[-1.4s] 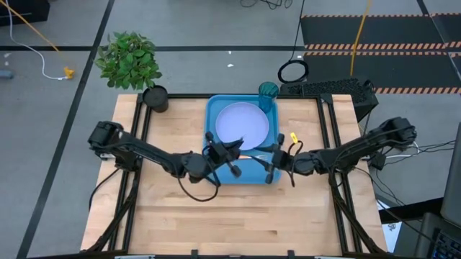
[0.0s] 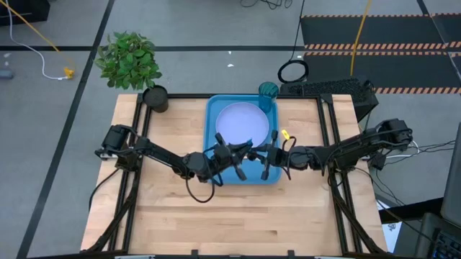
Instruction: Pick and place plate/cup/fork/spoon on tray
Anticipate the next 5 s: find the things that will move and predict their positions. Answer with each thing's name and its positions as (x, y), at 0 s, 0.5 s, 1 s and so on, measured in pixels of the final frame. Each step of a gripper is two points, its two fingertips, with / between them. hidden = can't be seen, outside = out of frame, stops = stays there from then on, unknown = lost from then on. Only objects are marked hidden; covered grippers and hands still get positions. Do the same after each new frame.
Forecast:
spoon with blue handle: (251, 150) (253, 160) (256, 170) (259, 178) (256, 175) (255, 174) (254, 173) (252, 159) (250, 146) (250, 141) (250, 141)
robot's left gripper: (252, 143)/(252, 144) (240, 142)/(243, 147) (238, 153)/(240, 159) (246, 158)/(248, 172) (251, 162)/(252, 170) (250, 161)/(250, 165) (249, 163)/(249, 163) (245, 147)/(245, 147) (244, 141)/(244, 141) stops
robot's right gripper: (247, 149)/(247, 148) (253, 152)/(253, 152) (257, 177)/(257, 177) (258, 182)/(257, 182) (256, 180)/(256, 180) (255, 178)/(255, 178) (254, 178)/(254, 178) (250, 161)/(250, 154) (255, 148)/(259, 139) (256, 147)/(258, 142) (256, 142)/(259, 137)

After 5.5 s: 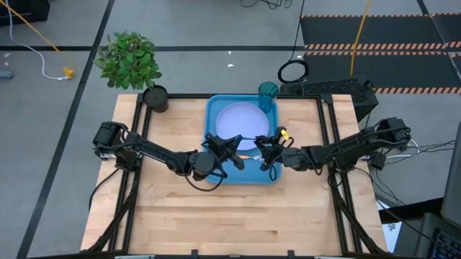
spoon with blue handle: (249, 139) (248, 138) (248, 140) (249, 150) (251, 160) (254, 170) stops
robot's left gripper: (241, 136)/(241, 136) (240, 135)/(241, 135) (240, 135)/(240, 135) (234, 133)/(239, 138) (226, 140)/(230, 147) (243, 152)/(245, 160) (255, 168)/(256, 179) (248, 165)/(250, 178) (245, 166)/(246, 176) (245, 167)/(246, 172) (244, 163)/(245, 171)
robot's right gripper: (254, 141)/(256, 137) (250, 141)/(251, 138) (250, 136)/(251, 136) (250, 141)/(250, 141) (250, 163)/(250, 162) (252, 172)/(252, 171) stops

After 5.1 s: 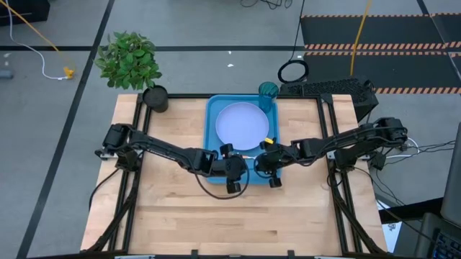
spoon with blue handle: (253, 168) (252, 167) (252, 167) (256, 166) (260, 165) (262, 165) (261, 165) (254, 167) (250, 167) stops
robot's left gripper: (243, 163)/(245, 171) (244, 165)/(244, 168) (244, 165)/(244, 167) (244, 164)/(244, 166) (250, 166)/(251, 168) (252, 166)/(252, 169) (251, 165)/(252, 174) (250, 161)/(252, 169) (251, 162)/(253, 171) (252, 164)/(253, 170) (251, 166)/(252, 168)
robot's right gripper: (254, 171)/(254, 171) (254, 170)/(254, 170) (254, 171)/(254, 170) (259, 171)/(258, 165) (264, 169)/(263, 164) (267, 164)/(267, 163) (267, 164)/(267, 163) (259, 167)/(259, 167) (254, 169)/(254, 169) stops

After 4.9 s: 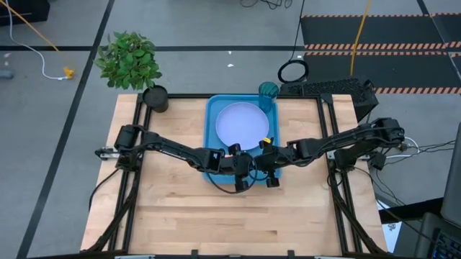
robot's left gripper: (251, 165)/(251, 169) (252, 166)/(252, 167) (252, 169)/(252, 169) (245, 169)/(245, 169) (247, 169)/(247, 170) (248, 167)/(248, 168) (249, 167)/(249, 168) (249, 165)/(249, 168) (251, 163)/(251, 166) (249, 153)/(249, 153) (243, 157)/(243, 157)
robot's right gripper: (254, 168)/(254, 168) (254, 168)/(254, 168) (262, 168)/(261, 162) (267, 163)/(266, 156) (265, 162)/(264, 156) (265, 162)/(264, 155) (263, 162)/(263, 155) (264, 162)/(263, 155) (264, 162)/(263, 155) (273, 158)/(272, 157) (281, 158)/(281, 158)

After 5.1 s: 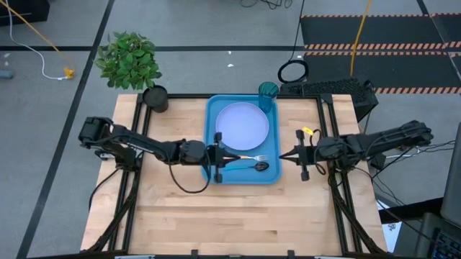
robot's left gripper: (241, 158)/(241, 158) (226, 151)/(226, 152) (221, 150)/(221, 150) (221, 149)/(222, 150) (222, 150)/(222, 151) (222, 149)/(222, 149) (222, 149)/(222, 149) (222, 149)/(222, 149) (221, 154)/(221, 155) (209, 156)/(209, 156) (194, 153)/(194, 153)
robot's right gripper: (280, 158)/(280, 158) (279, 159)/(279, 159) (283, 162)/(283, 162) (282, 161)/(282, 161) (287, 158)/(287, 158) (289, 157)/(289, 157) (291, 152)/(291, 152) (289, 156)/(289, 156) stops

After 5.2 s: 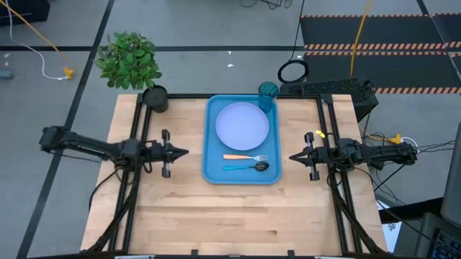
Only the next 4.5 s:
robot's left gripper: (190, 152)/(190, 152) (179, 154)/(179, 154) (181, 150)/(181, 151) stops

